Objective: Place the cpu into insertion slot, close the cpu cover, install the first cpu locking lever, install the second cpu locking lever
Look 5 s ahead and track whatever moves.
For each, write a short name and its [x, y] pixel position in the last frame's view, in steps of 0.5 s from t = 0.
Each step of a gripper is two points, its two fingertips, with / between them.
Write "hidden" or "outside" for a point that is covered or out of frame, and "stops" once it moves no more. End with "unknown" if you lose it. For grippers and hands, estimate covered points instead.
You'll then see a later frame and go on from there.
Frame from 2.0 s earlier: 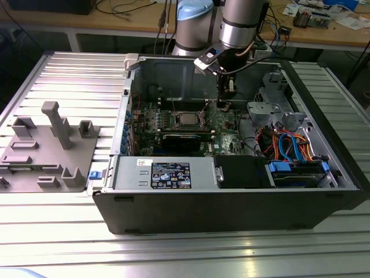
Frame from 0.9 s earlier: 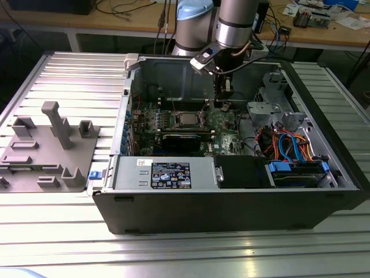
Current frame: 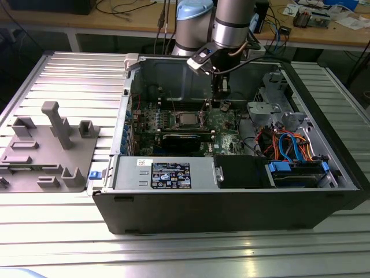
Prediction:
metal CPU cover: [204, 110] [204, 110] [203, 110] [203, 110] [202, 110] [198, 112] [188, 118] stops
gripper: [215, 106]/[215, 106] [214, 106]/[214, 106] [214, 106]/[214, 106] [212, 106]/[212, 106] [210, 106]/[210, 106] [208, 106]/[208, 106] [207, 106]/[207, 106] [204, 106]/[204, 106] [201, 106]/[201, 106] [199, 107]/[199, 107] [198, 107]/[198, 107]

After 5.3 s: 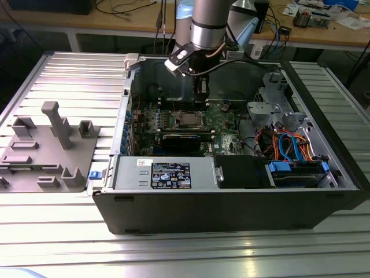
gripper: [197, 107]/[197, 107] [196, 108]/[196, 108] [195, 108]/[195, 108] [194, 109]/[194, 109] [193, 109]/[193, 109] [192, 110]/[192, 110] [191, 110]/[191, 110] stops

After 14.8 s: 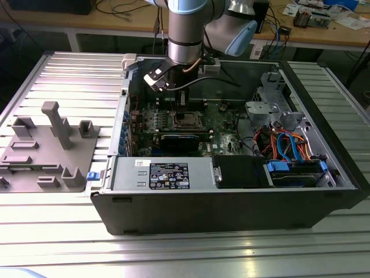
gripper: [180, 117]/[180, 117] [181, 116]/[181, 115] [185, 116]/[185, 115] [187, 116]/[187, 115] [188, 115]/[188, 115] [188, 115]/[188, 115] [189, 115]/[189, 115] [189, 114]/[189, 114] [189, 114]/[189, 113] stops

